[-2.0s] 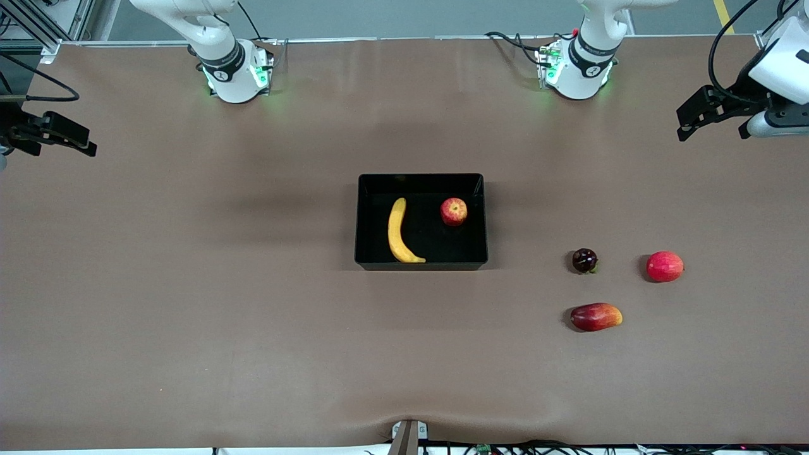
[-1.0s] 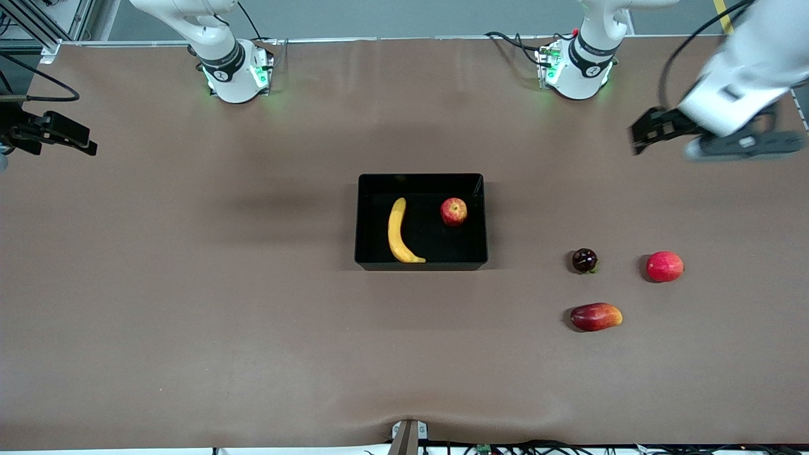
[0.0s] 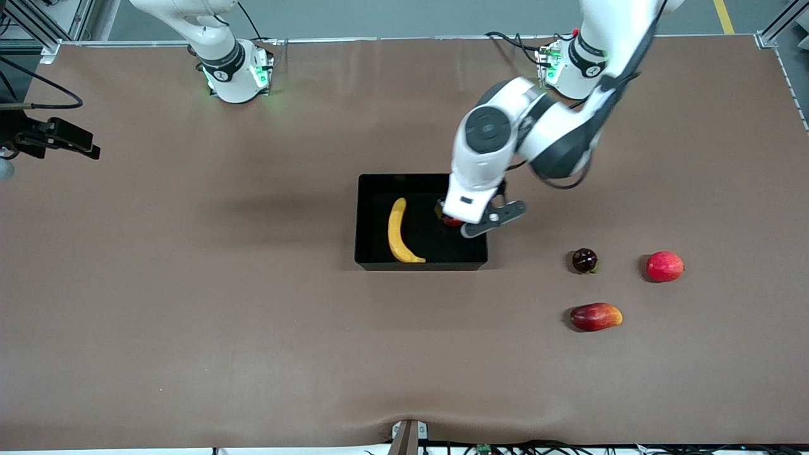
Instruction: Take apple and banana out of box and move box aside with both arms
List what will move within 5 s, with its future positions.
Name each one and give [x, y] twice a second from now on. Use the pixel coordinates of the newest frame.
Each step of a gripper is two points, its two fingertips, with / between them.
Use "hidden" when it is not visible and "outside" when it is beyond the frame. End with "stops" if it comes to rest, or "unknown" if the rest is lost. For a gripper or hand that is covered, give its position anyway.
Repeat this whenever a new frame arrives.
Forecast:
red-yellow apple: [454, 211] [454, 211] [454, 211] [454, 211] hidden [566, 246] [642, 265] [675, 290] [664, 311] [660, 317] [666, 321]
robot's left gripper: [451, 215]/[486, 200] [436, 218]/[466, 202] [439, 217]/[467, 202] [438, 223]/[460, 211] [469, 232]/[496, 219] [556, 245]/[587, 236] [637, 261]/[670, 256] [667, 288]/[700, 289] [650, 309]/[680, 313] [648, 314]/[677, 319] [654, 316]/[683, 323]
robot's right gripper: [46, 153]/[96, 154] [46, 154]/[97, 154] [48, 156]/[98, 156] [56, 163]/[105, 163] [64, 169]/[111, 169] [63, 169]/[111, 169] [61, 168]/[109, 169] [54, 168]/[102, 169] [51, 168]/[100, 170] [41, 160]/[91, 162] [32, 157]/[82, 159]

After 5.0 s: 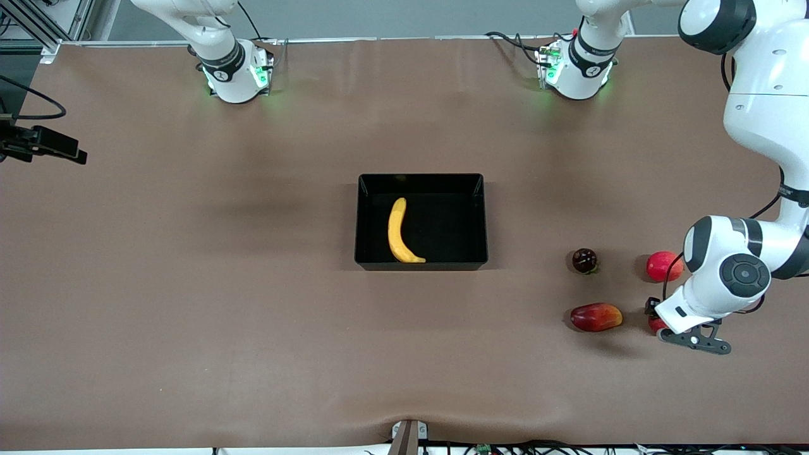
yellow banana: [401, 233] [401, 233] [401, 233] [401, 233] [401, 233] [401, 233] [401, 233] [402, 234] [416, 236] [477, 248] [566, 267]
robot's left gripper: [655, 317]/[684, 323] [658, 321]/[699, 329] [617, 307]/[660, 314] [526, 270]/[566, 273] [429, 235]/[466, 237] [386, 226]/[420, 228] [379, 232]/[410, 233] [389, 235]/[402, 236] [402, 231]/[416, 232] [460, 235]/[477, 236] [548, 248]/[564, 252]
robot's right gripper: [33, 157]/[83, 159] [38, 156]/[88, 156] [35, 156]/[86, 157] [33, 155]/[84, 156] [30, 161]/[81, 162] [21, 160]/[72, 162] [20, 160]/[70, 162] [21, 162]/[72, 164] [31, 160]/[79, 162] [135, 200]/[175, 195] [264, 230]/[302, 227]

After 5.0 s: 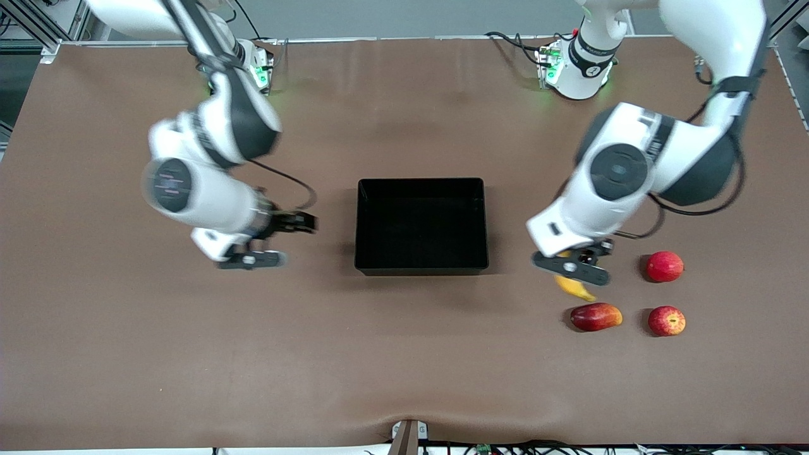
yellow banana: [571, 268] [633, 284] [634, 283] [626, 276] [625, 270] stops
black box: [421, 226] [421, 226] [421, 226] [417, 229] [407, 236] [322, 254] [221, 263] [179, 261] stops
robot's left gripper: [554, 248]/[570, 253] [622, 264]/[637, 271] [628, 266]/[640, 274] [619, 261]/[631, 269] [616, 258]/[628, 265] [614, 258]/[625, 266] [614, 259]/[625, 266] [610, 256]/[638, 272] [634, 257]/[672, 275] [646, 240]/[692, 255] [651, 217]/[705, 222]
robot's right gripper: [271, 232]/[309, 229] [353, 229]/[388, 226] [345, 225]/[378, 223] [356, 223]/[366, 223] [346, 230]/[348, 230] [255, 249]/[257, 249] [155, 260]/[157, 260] [113, 252]/[115, 252] [119, 251]/[129, 251] [73, 270]/[109, 263] [38, 263]/[82, 252]

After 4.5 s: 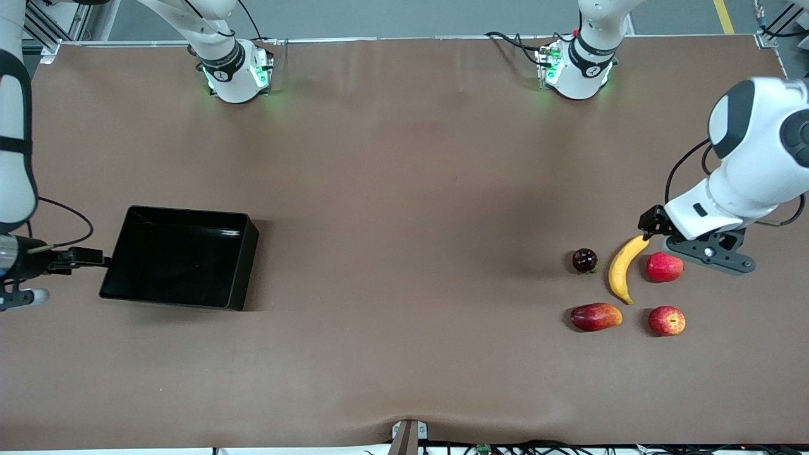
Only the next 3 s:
robot's left gripper: [646, 238]/[693, 252] [654, 216]/[709, 221] [684, 209]/[742, 213] [695, 172]/[755, 173] [685, 145]/[742, 143] [689, 134]/[745, 130] [688, 135]/[744, 131]
robot's right gripper: [71, 270]/[107, 263] [35, 260]/[79, 249] [11, 194]/[65, 178] [14, 158]/[68, 147] [16, 148]/[68, 138] [25, 143]/[77, 132] [22, 147]/[78, 137]

